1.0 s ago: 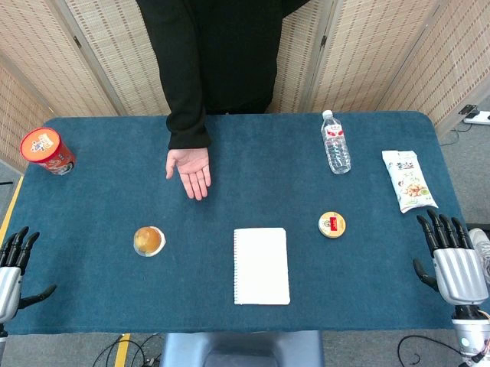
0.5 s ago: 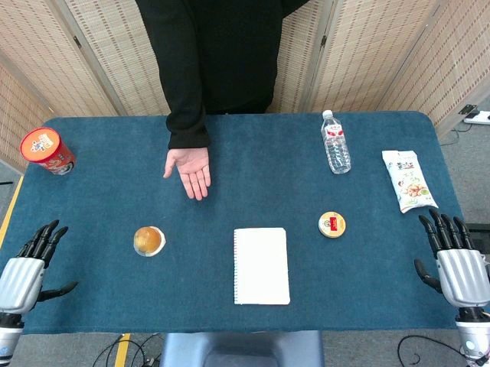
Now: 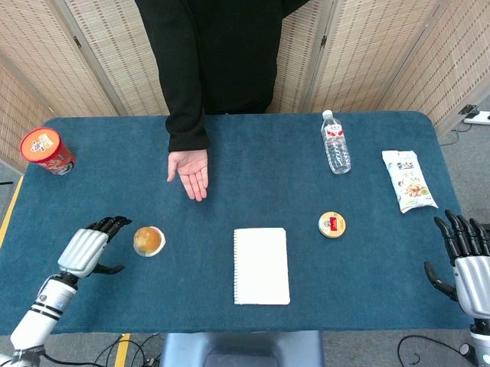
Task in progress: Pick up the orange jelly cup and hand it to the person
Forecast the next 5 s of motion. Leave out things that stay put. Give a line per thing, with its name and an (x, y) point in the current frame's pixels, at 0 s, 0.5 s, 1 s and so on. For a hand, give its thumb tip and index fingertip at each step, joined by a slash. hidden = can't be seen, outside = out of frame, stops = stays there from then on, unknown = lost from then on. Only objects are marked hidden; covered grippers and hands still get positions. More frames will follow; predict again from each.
orange jelly cup: (149, 241) (149, 241) (150, 243) (146, 239) (156, 216) (176, 190) (193, 191) (191, 189) (188, 187) (182, 183) (178, 178)
left robot hand: (125, 267)/(131, 221) (152, 255)/(162, 219) (149, 255)/(152, 228) (145, 253)/(146, 224) (156, 232)/(157, 198) (174, 205)/(178, 173) (189, 205)/(197, 173) (184, 201)/(192, 154) (110, 240)/(102, 184) (57, 282)/(33, 231) (55, 282)/(31, 230)
right robot hand: (426, 262)/(436, 218) (431, 265)/(441, 222) (427, 266)/(436, 222) (423, 271)/(429, 227) (424, 272)/(430, 228) (430, 264)/(438, 219) (430, 261)/(438, 215) (427, 263)/(433, 218) (422, 267)/(425, 222) (413, 258)/(414, 216) (415, 259)/(417, 216)
human hand: (168, 180)/(192, 199) (169, 180)/(194, 197) (168, 180)/(191, 197) (163, 183)/(185, 201) (157, 190)/(175, 211) (166, 189)/(179, 208) (173, 188)/(187, 208) (170, 187)/(187, 206) (165, 187)/(183, 203) (158, 182)/(177, 199) (155, 177)/(172, 193)

